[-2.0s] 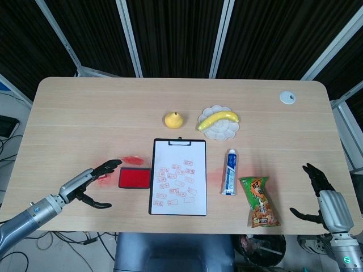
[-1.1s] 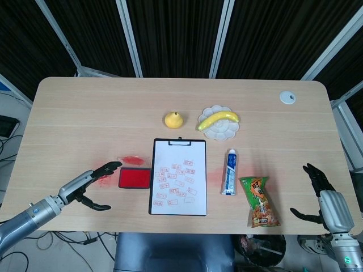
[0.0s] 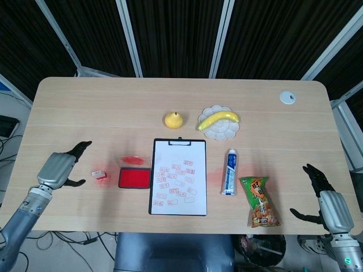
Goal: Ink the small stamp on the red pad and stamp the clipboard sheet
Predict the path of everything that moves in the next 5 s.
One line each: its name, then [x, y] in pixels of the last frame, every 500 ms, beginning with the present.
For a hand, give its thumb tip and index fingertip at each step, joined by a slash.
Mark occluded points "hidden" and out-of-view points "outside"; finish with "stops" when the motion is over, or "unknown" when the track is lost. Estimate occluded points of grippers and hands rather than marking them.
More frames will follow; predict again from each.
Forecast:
left robot hand: [85, 181]/[91, 142] [74, 174]/[77, 150] [85, 177]/[89, 159] [93, 178]/[97, 164] [95, 178]/[98, 166] [95, 178]/[98, 167] [97, 177]/[99, 167] stops

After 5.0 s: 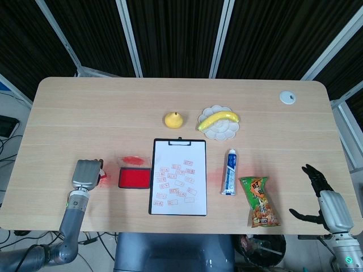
small red and white stamp: [100, 173] [105, 167] [115, 171] [124, 175] [127, 176] [127, 175] [129, 171] hidden hidden [136, 169] [154, 164]
left robot hand: [99, 176]/[102, 168] [104, 170]/[106, 162] [115, 174]/[117, 167] [125, 177]/[128, 169] [127, 178]/[132, 170] [128, 177]/[133, 169] [129, 173]/[134, 164] [132, 176]/[137, 168] [132, 176]/[137, 168] [135, 171]/[141, 163] [153, 167]/[160, 157]

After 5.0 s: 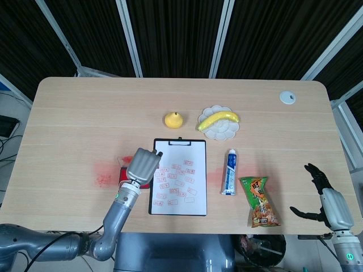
small red and white stamp: [154, 164] [161, 158] hidden hidden hidden hidden hidden hidden hidden hidden hidden
left robot hand: [153, 167]/[160, 157] [162, 157]/[168, 147] [163, 150]/[169, 141] [166, 153]/[173, 143] [168, 155]/[175, 146] [168, 156]/[176, 147] stops

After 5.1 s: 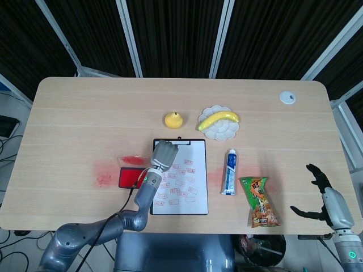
small red and white stamp: hidden hidden hidden [125, 148] [114, 161] [105, 174] [103, 177] stops
left robot hand: [167, 158]/[175, 149] [168, 156]/[177, 146] [167, 147]/[175, 137] [143, 147]/[149, 137] [117, 163]/[122, 153] [108, 176]/[115, 166] [107, 179]/[113, 170] [105, 180]/[110, 170] stops

